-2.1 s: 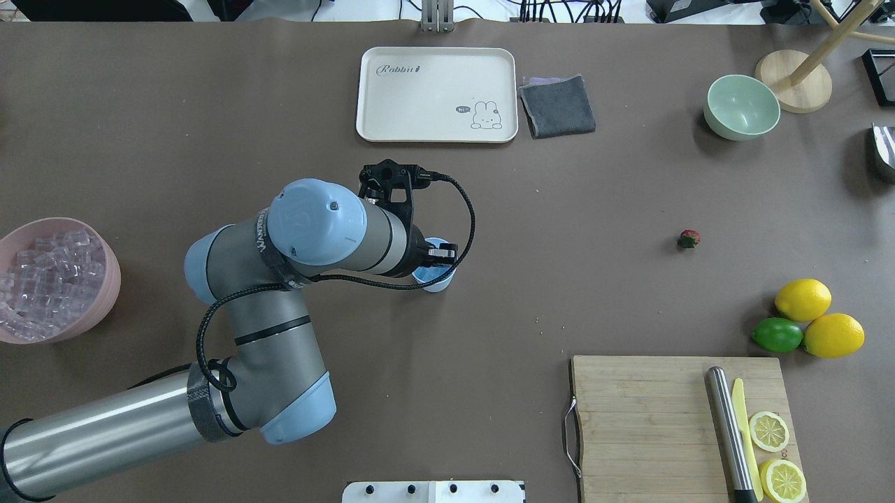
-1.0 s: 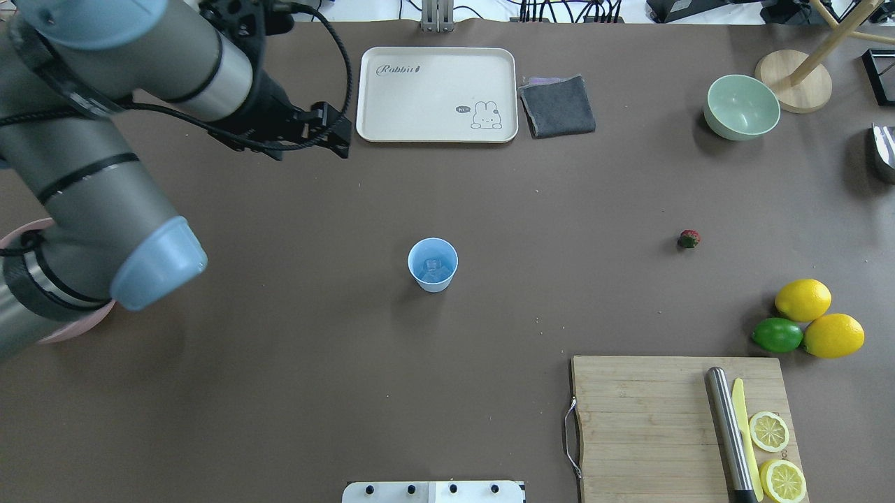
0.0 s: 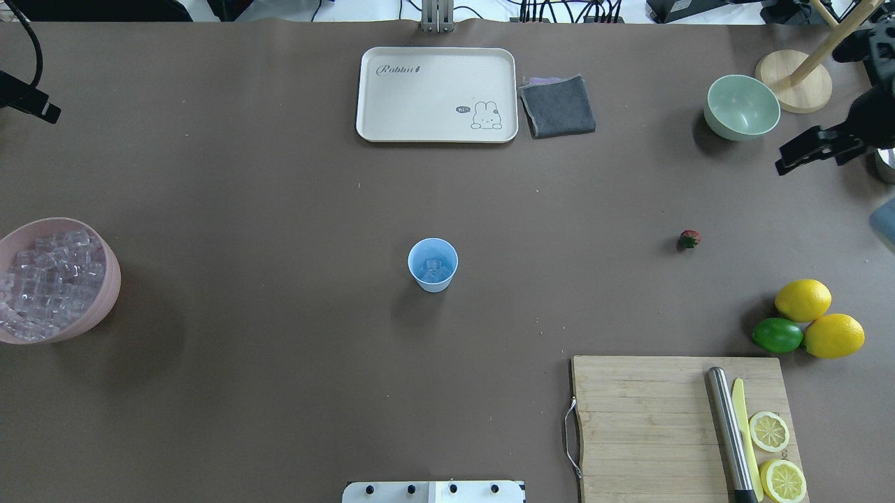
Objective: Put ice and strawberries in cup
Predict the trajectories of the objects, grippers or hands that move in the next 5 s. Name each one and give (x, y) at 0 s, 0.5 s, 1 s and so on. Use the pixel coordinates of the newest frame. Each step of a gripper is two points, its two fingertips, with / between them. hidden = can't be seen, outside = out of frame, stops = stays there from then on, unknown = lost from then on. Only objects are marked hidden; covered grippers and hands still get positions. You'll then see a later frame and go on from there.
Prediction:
red strawberry: (688, 239) (688, 239) (688, 239) (688, 239) (688, 239) (688, 239) (688, 238) (681, 222) (634, 181) (475, 213) hidden
robot's left gripper: outside/(54, 114) outside/(26, 104) outside/(19, 102) outside/(18, 102) outside/(18, 102) outside/(19, 101) outside/(20, 98) outside/(20, 97) outside/(6, 92) outside outside
robot's right gripper: (787, 166)/(842, 156) (698, 202)/(748, 190) (679, 217)/(724, 205) (667, 232)/(712, 220) (666, 237)/(710, 225) (671, 239)/(707, 228) (671, 236)/(696, 230) (676, 221)/(691, 216) (627, 173)/(643, 169) (467, 200)/(484, 198) (402, 250)/(421, 248)

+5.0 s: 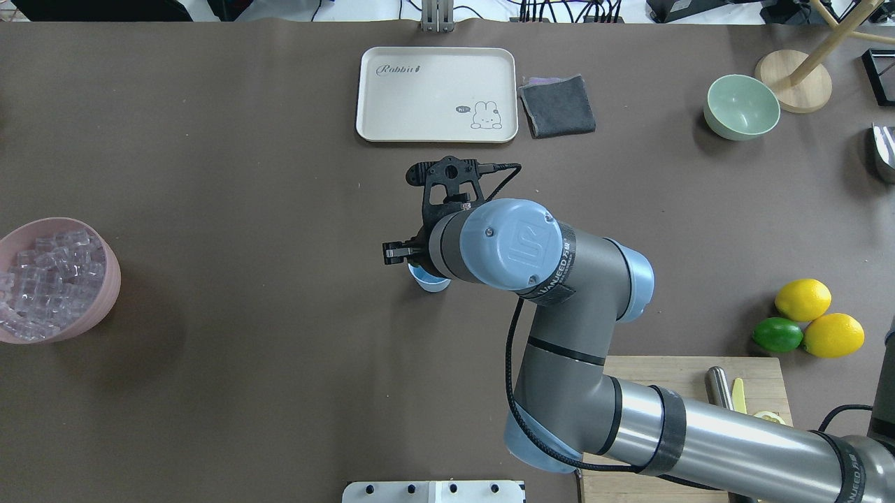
robot's right gripper: (403, 248)/(422, 246) (406, 254)/(424, 252) (422, 255)/(440, 252) (413, 254)/(460, 248) (436, 198)/(493, 193) (563, 122)/(620, 119) (797, 103)/(865, 86) outside outside outside outside

